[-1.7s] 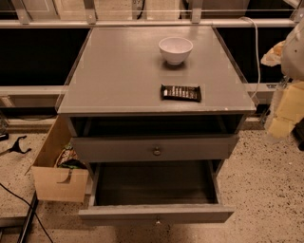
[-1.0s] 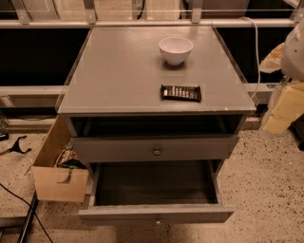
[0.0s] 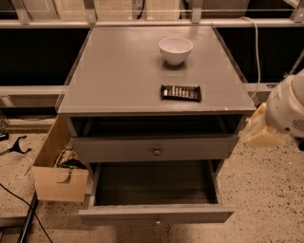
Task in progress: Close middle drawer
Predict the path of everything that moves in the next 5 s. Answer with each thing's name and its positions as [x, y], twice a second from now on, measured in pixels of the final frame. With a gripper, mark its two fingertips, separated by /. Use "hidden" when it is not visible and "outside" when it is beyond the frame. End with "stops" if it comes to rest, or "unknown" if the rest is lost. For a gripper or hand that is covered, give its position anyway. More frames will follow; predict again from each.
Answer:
robot gripper with yellow fingers: [243, 135]/[244, 142] [238, 151]/[239, 157] [233, 168]/[234, 173] [227, 187]/[228, 191] [221, 212]/[222, 215] [219, 214]/[220, 217] [214, 218]/[215, 221] [207, 224]/[208, 227] [200, 231]/[200, 234] [198, 230]/[199, 233] [196, 225]/[197, 228]

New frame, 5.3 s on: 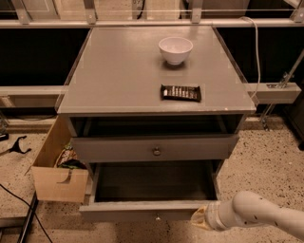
gray drawer with round knob: [156, 191] [156, 189] [156, 184] [156, 184] [156, 184] [156, 180] [156, 176] [156, 173] stops
robot gripper with yellow fingers: [191, 220]/[191, 223] [188, 215]/[188, 218] [182, 209]/[183, 211] [182, 208]/[182, 210] [181, 205]/[181, 207] [177, 197]/[178, 199] [174, 190]/[175, 192] [173, 184]/[173, 187] [172, 183]/[172, 185] [172, 183]/[172, 186] [174, 189]/[175, 191]

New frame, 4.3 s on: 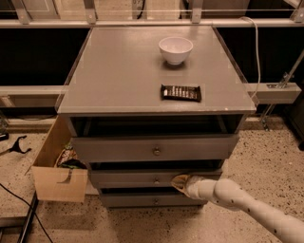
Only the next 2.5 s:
robot gripper with yellow fingers: [171, 181]/[171, 184] [173, 187]/[174, 189] [176, 193]/[176, 195] [178, 196]/[178, 199] [181, 186]/[178, 209] [185, 177]/[178, 219]

